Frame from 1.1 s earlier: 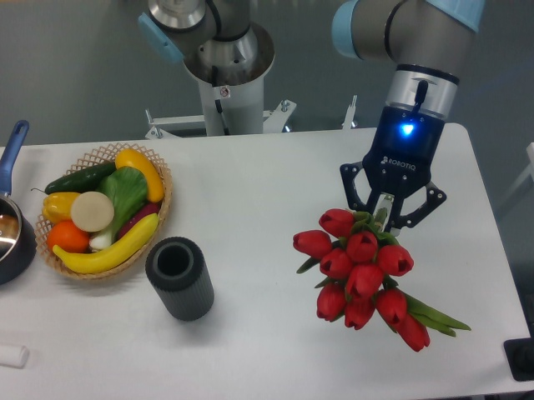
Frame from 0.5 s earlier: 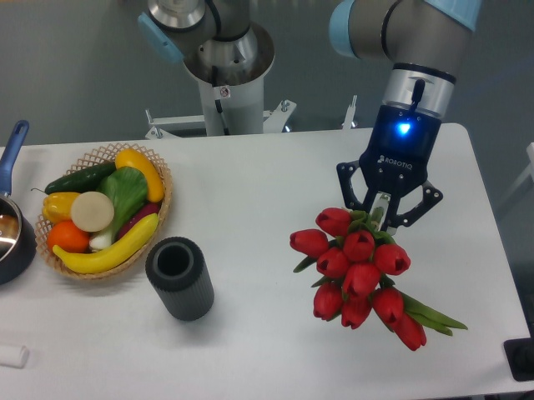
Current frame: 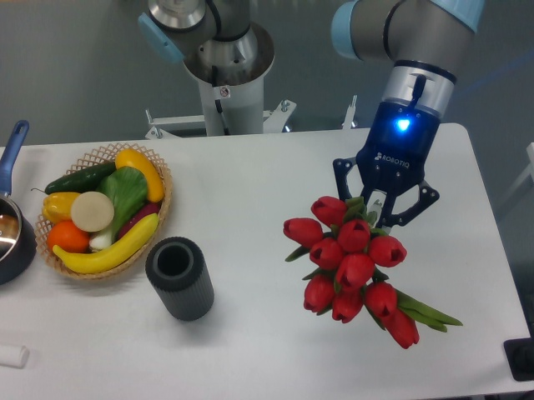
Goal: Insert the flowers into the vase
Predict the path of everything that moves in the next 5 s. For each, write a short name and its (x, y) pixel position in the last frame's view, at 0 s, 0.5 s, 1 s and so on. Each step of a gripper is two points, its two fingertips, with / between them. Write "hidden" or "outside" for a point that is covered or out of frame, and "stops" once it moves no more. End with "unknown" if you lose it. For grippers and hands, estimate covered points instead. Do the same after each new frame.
red tulip bouquet: (359, 267) (288, 245) (218, 222) (154, 197) (123, 170) (115, 174) (111, 191) (112, 204) (120, 219) (139, 233) (149, 246)
gripper: (368, 251)/(348, 243) (357, 257)/(337, 248) (284, 263)/(266, 251) (191, 227)/(179, 212) (158, 214)/(148, 198) (144, 219)/(135, 202) (137, 235)/(129, 218) (135, 240)/(127, 223) (141, 247)/(133, 230) (156, 259)/(147, 242) (166, 268)/(157, 252)

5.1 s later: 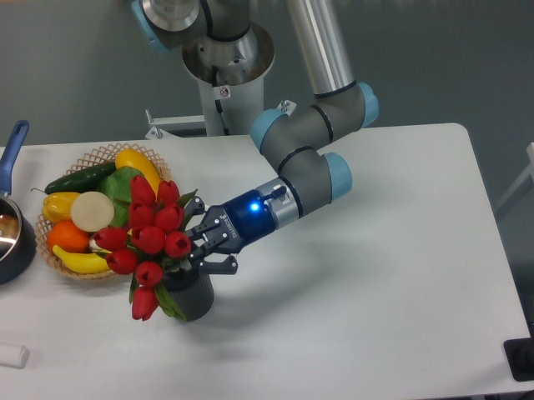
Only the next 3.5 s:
red tulip bouquet: (152, 249) (155, 253) (158, 257) stops
gripper: (167, 271)/(158, 255) (171, 272)/(161, 255) (173, 274)/(161, 252) (180, 277)/(162, 246) (202, 280)/(174, 237) (246, 252)/(212, 219) (414, 197)/(355, 188) (458, 126)/(403, 109)

